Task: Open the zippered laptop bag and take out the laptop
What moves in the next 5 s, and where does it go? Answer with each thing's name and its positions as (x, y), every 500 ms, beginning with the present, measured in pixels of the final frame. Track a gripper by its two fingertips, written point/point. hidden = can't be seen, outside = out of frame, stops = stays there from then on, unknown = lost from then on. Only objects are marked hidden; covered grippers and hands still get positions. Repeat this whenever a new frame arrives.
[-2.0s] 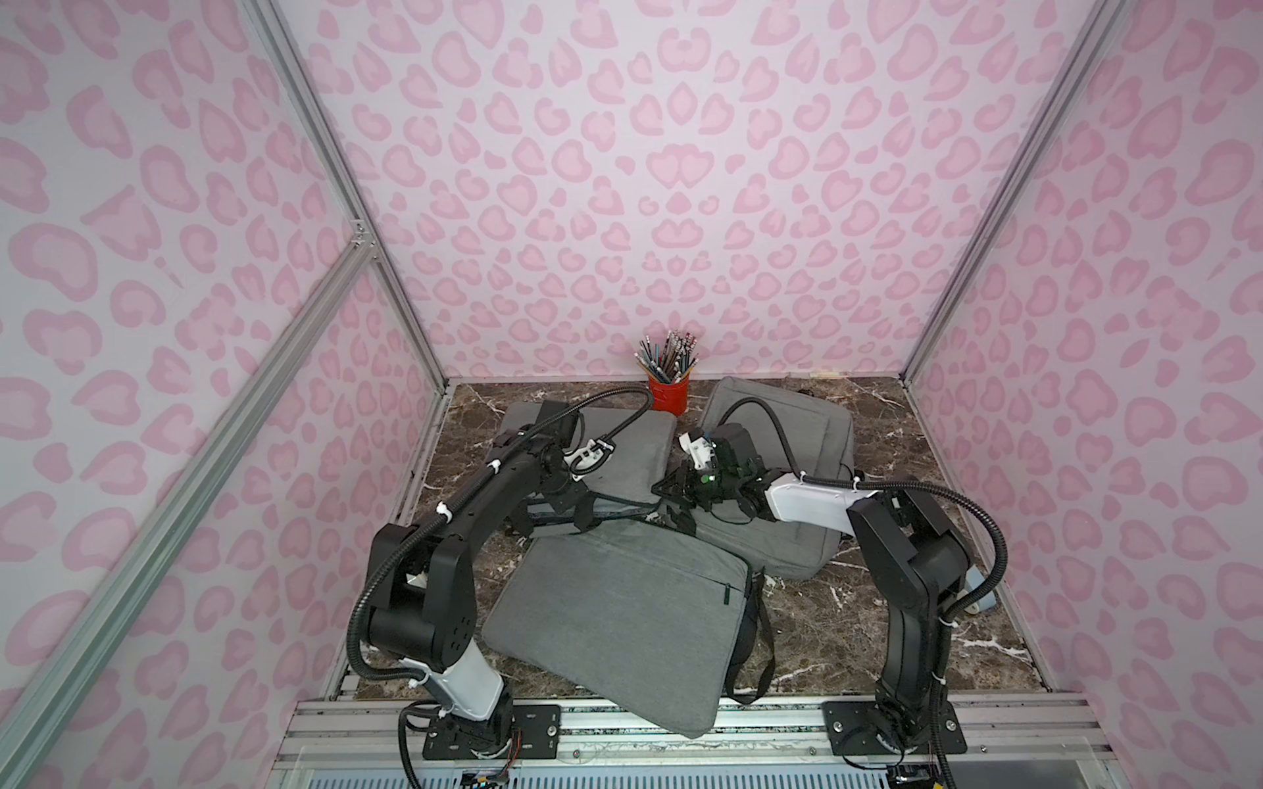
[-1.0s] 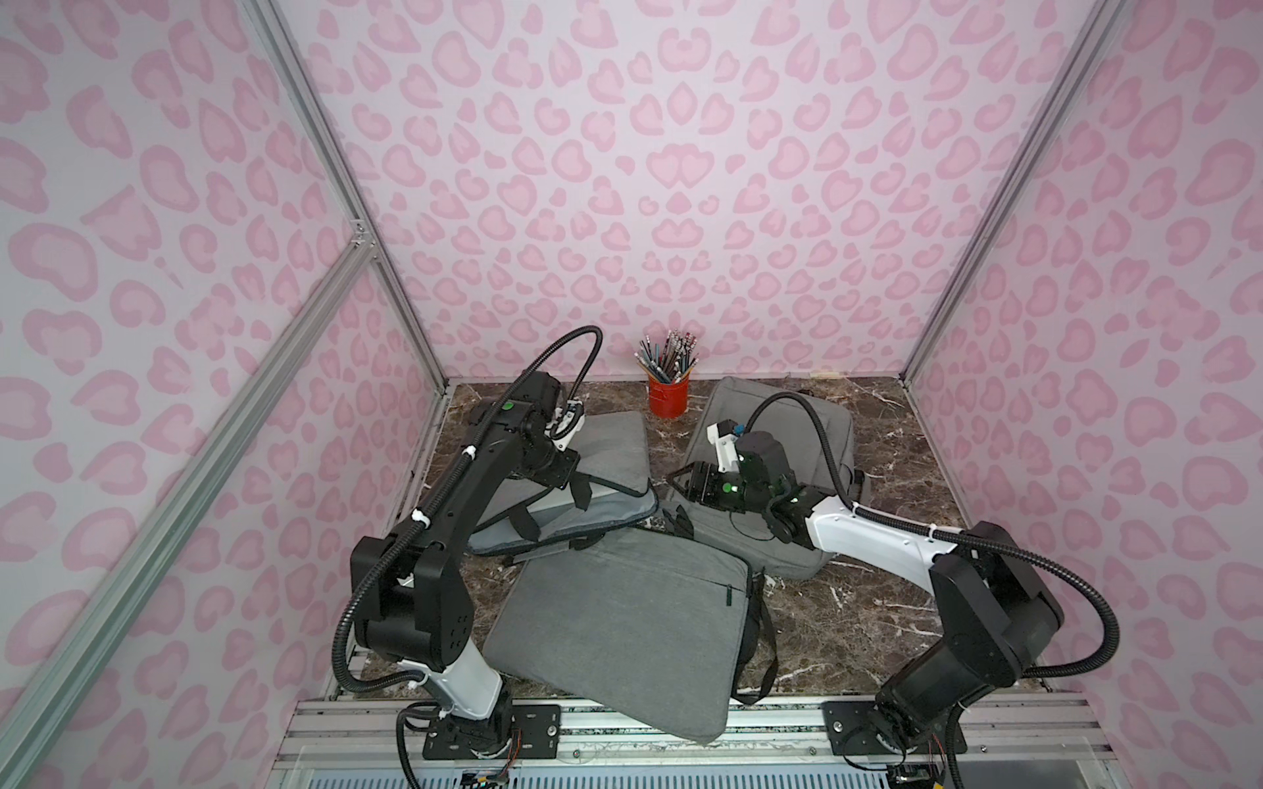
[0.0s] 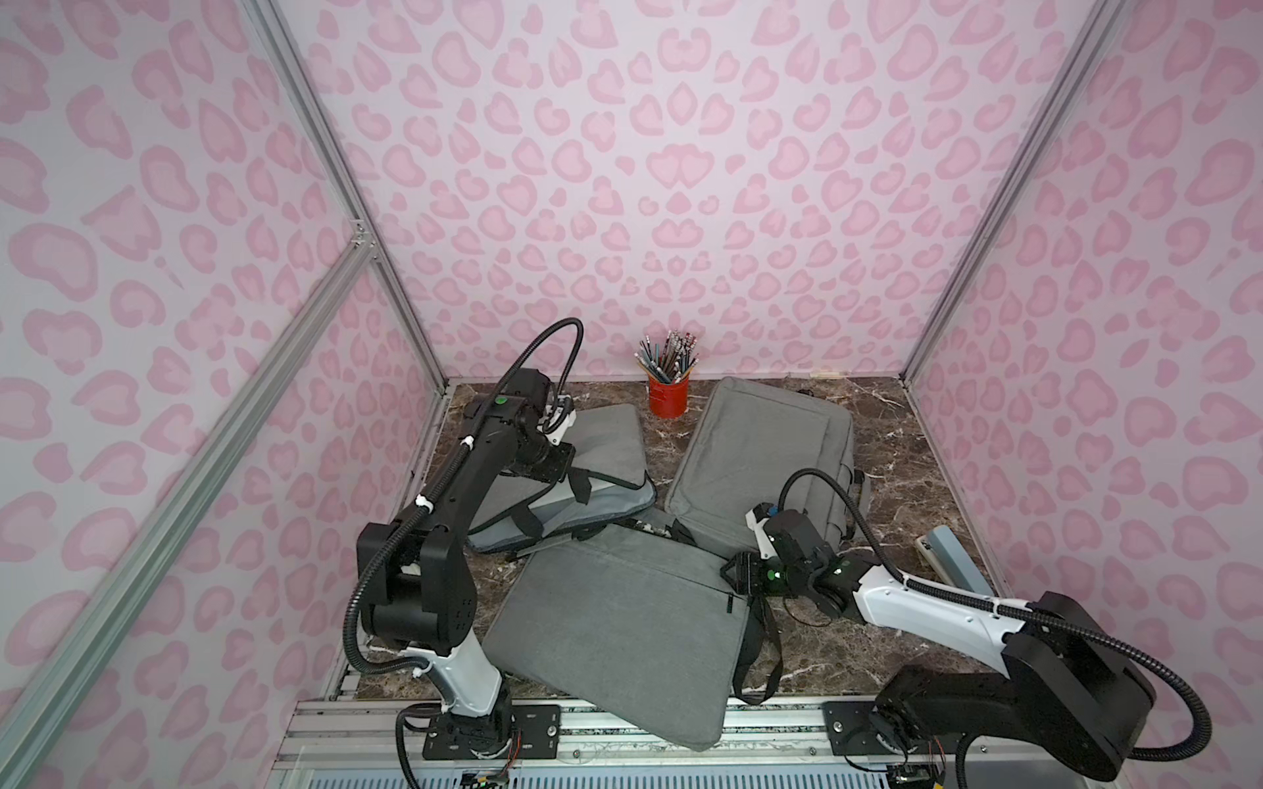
grey laptop bag with shoulder strap: (628, 625) (628, 625) (628, 625) (628, 625) (627, 624) (623, 622) (617, 618) (650, 588) (702, 559) (737, 554) (764, 550)
robot's right gripper: (723, 573)/(746, 574) (731, 590)/(754, 592) (732, 568)/(756, 568) (716, 620)/(740, 619) (734, 616)/(759, 618) (723, 615)/(746, 619) (721, 604)/(722, 604) (731, 552)/(733, 552) (795, 508)/(797, 508) (849, 503)/(851, 503) (815, 470)/(841, 471)

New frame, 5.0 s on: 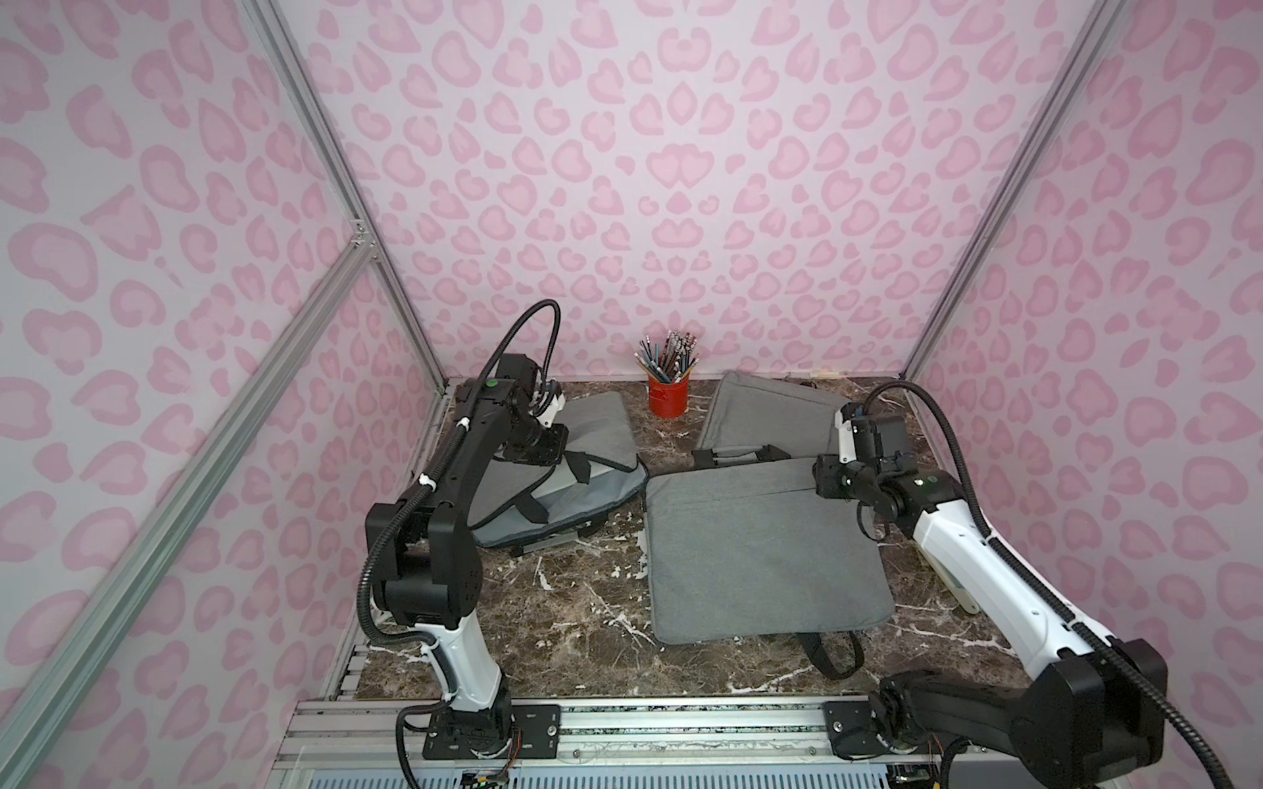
robot's right gripper: (815, 470)/(841, 471) (692, 473)/(712, 480) (618, 477)/(634, 487) (574, 486)/(589, 497) (552, 497)/(566, 510) (543, 489)/(552, 500) (538, 485)/(541, 489) (546, 479)/(548, 482) (573, 497)/(575, 499) (607, 508)/(608, 510) (643, 501)/(645, 503)

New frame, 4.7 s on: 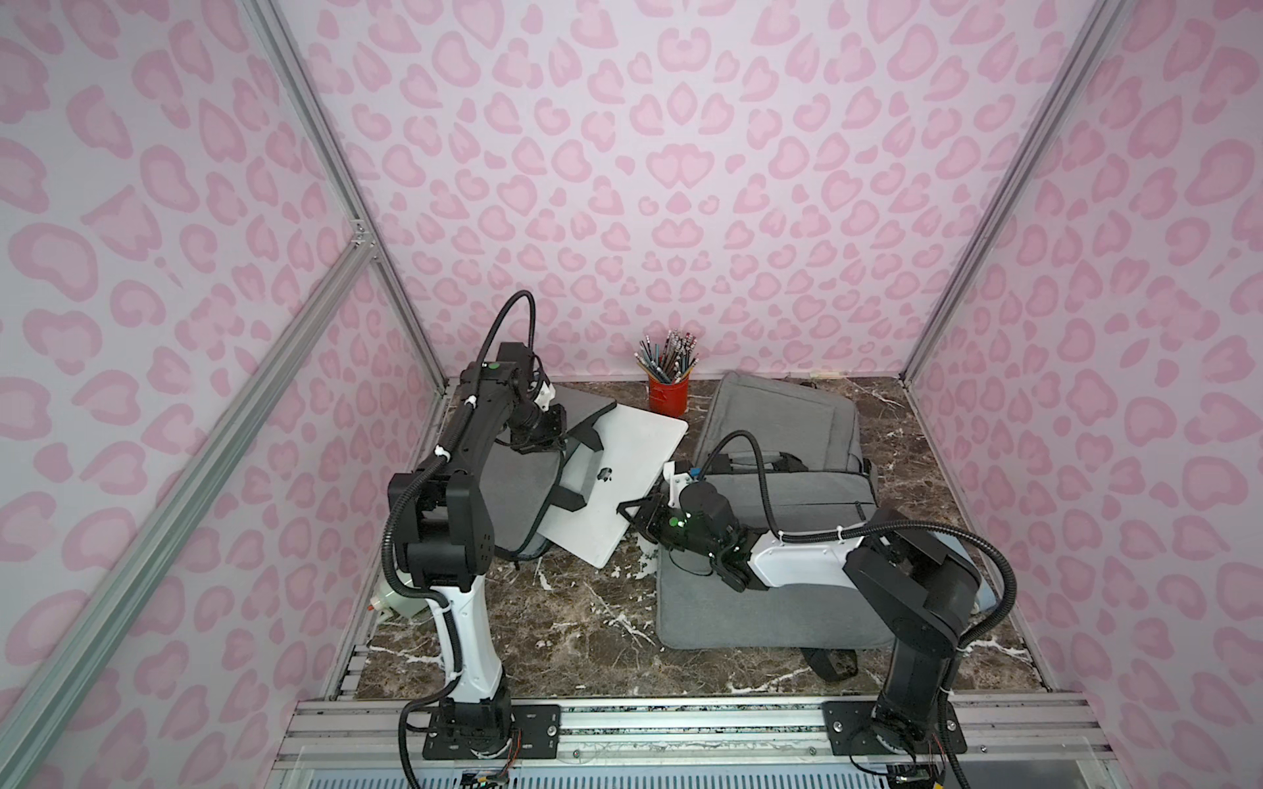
grey laptop bag with blue lining: (523, 469) (517, 464) (509, 456) (492, 448) stops
silver laptop: (608, 481) (640, 490) (666, 496) (659, 501) (633, 533) (610, 564) (588, 596) (567, 597) (554, 602) stops
robot's left gripper: (562, 448)/(564, 448) (566, 445)/(567, 445) (551, 431)/(552, 430) (544, 416)/(546, 415) (540, 418)/(555, 409) (531, 414)/(556, 401) (537, 451)/(563, 437) (547, 459)/(573, 444) (555, 466)/(580, 451) (561, 466)/(586, 451) (569, 467)/(594, 453)
robot's right gripper: (618, 506)/(621, 508) (660, 501)/(662, 502) (697, 516)/(699, 517) (691, 520)/(693, 521) (665, 548)/(667, 549) (636, 583)/(638, 584) (623, 599)/(625, 600) (602, 606)/(604, 607) (588, 610)/(593, 614) (587, 618)/(598, 623) (597, 612)/(615, 614)

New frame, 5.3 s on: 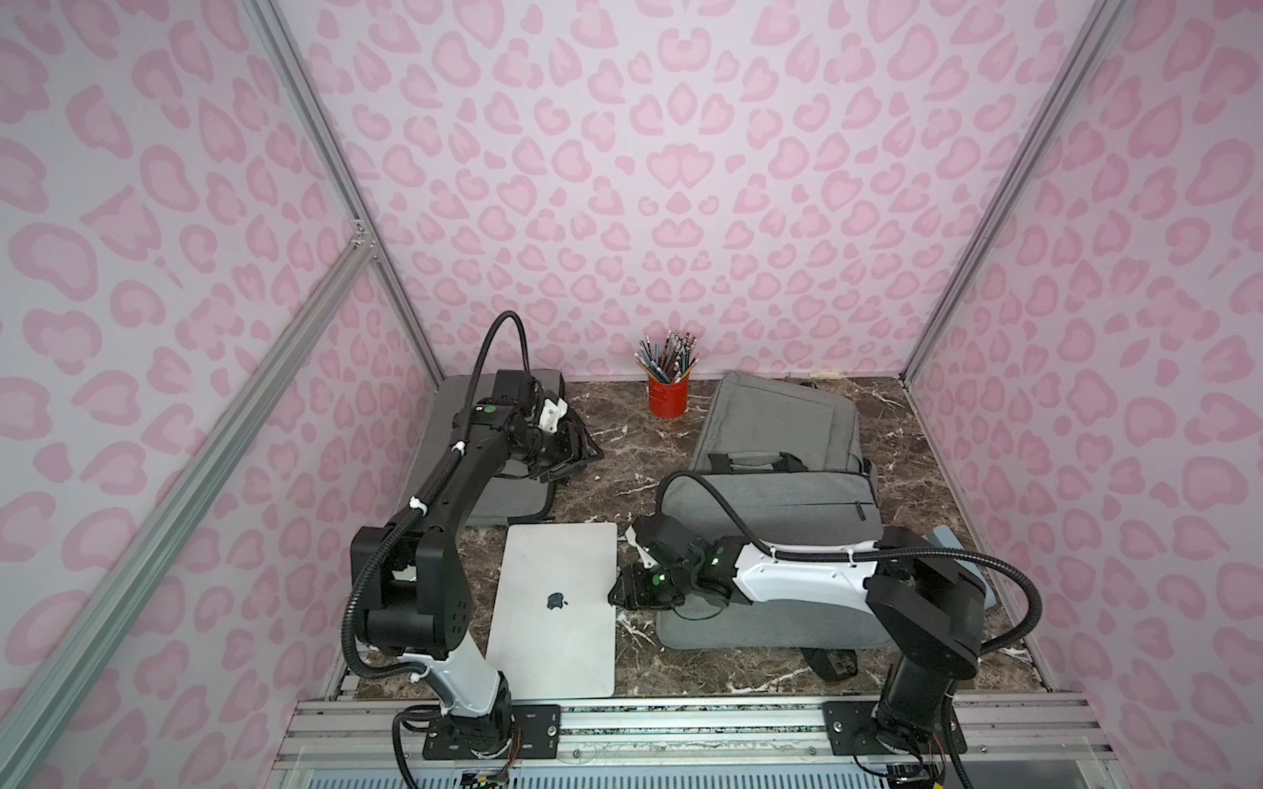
grey laptop bag with shoulder strap: (774, 562) (774, 562) (774, 562) (774, 562) (775, 562) (774, 561) (757, 546) (710, 526) (676, 528) (678, 533) (689, 534)
robot's left gripper: (577, 469)/(602, 456) (608, 498)/(634, 490) (647, 517)/(671, 512) (663, 527)/(685, 524) (669, 526)/(684, 524) (677, 522)/(682, 521) (670, 505)/(675, 504) (641, 453)/(646, 452) (636, 441)/(640, 440) (639, 445)/(652, 444) (628, 428)/(649, 425)
robot's right gripper: (610, 598)/(630, 598) (688, 524)/(710, 525) (805, 473)/(840, 482) (857, 486)/(894, 497) (846, 491)/(873, 499) (855, 500)/(856, 501) (854, 490)/(855, 490) (814, 493)/(814, 493) (766, 538)/(767, 539) (765, 533)/(782, 538) (766, 485)/(808, 481)

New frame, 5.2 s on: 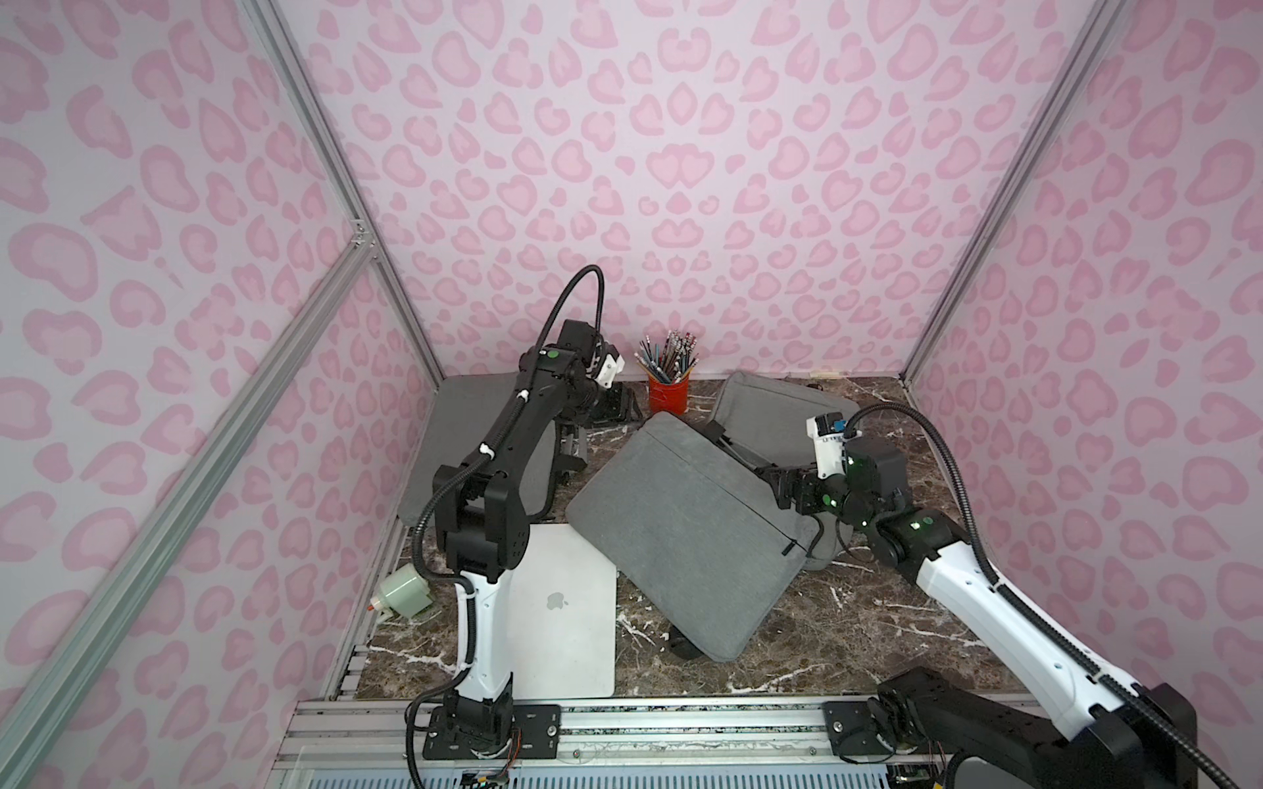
grey laptop bag with shoulder strap: (693, 535) (693, 535) (693, 535) (693, 535) (695, 538) (695, 535) (687, 521) (663, 501) (669, 502) (677, 495) (682, 495)
robot's left gripper: (620, 423)/(643, 420) (602, 496)/(626, 487) (599, 563)/(626, 549) (610, 585)/(636, 569) (629, 580)/(646, 570) (631, 563)/(633, 561) (609, 517)/(612, 516) (617, 459)/(619, 458) (634, 460)/(637, 459) stops
robot's right gripper: (768, 473)/(809, 467) (738, 453)/(767, 443) (721, 464)/(742, 453) (712, 473)/(728, 462) (710, 479)/(720, 471) (719, 473)/(720, 473) (728, 475)/(730, 475) (715, 507)/(717, 507) (714, 516)/(716, 517) (730, 492)/(731, 492) (740, 490)/(740, 490)

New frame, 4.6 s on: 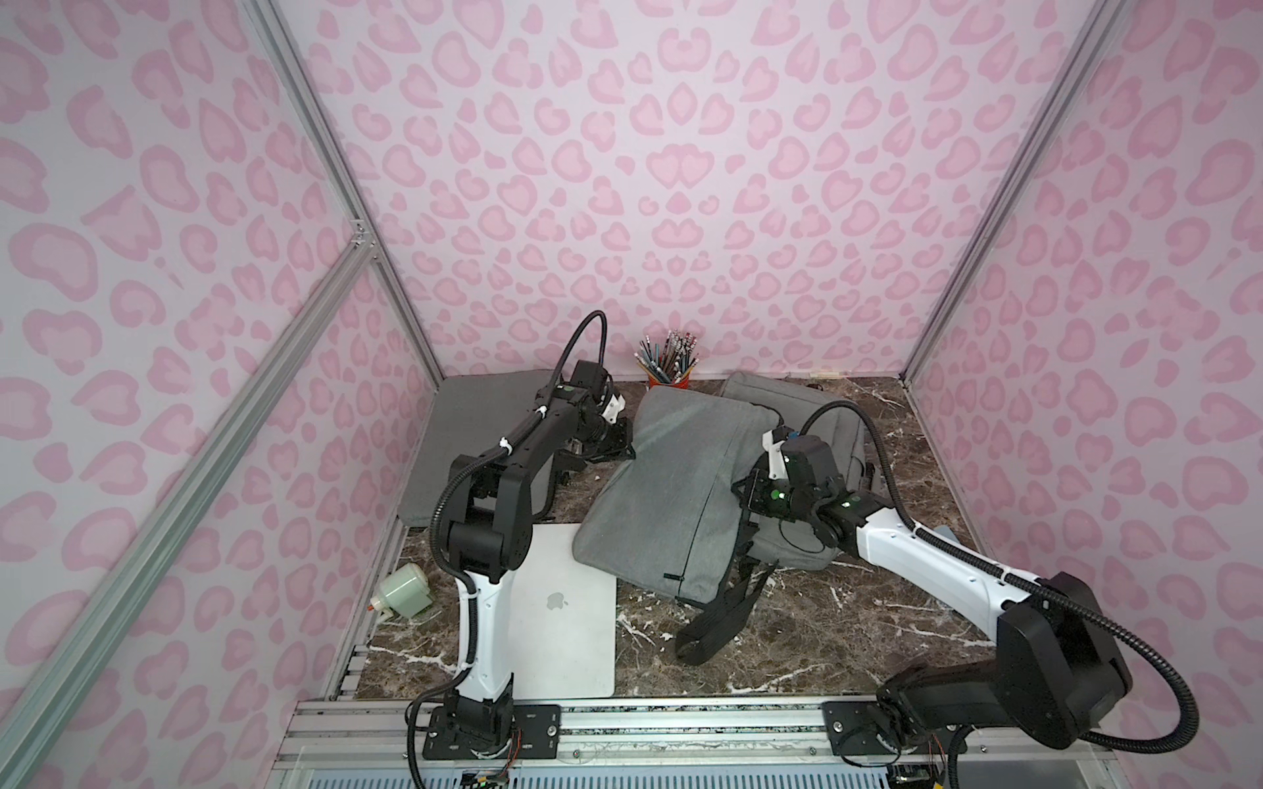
robot's left gripper: (634, 457)/(637, 456) (634, 460)/(644, 457) (615, 461)/(636, 458) (602, 474)/(632, 475) (628, 522)/(655, 542) (655, 564)/(676, 602) (658, 558)/(674, 598) (657, 558)/(661, 569) (664, 556)/(665, 560) (671, 553)/(673, 557) (676, 549)/(678, 552)
robot's right gripper: (732, 487)/(733, 488) (740, 490)/(741, 490) (746, 488)/(747, 488) (745, 482)/(746, 482) (744, 479)/(745, 479) (745, 482)/(746, 482) (745, 484)/(746, 484) (742, 481)/(743, 482) (749, 466)/(767, 469) (767, 522)/(782, 517) (755, 567)/(766, 559)

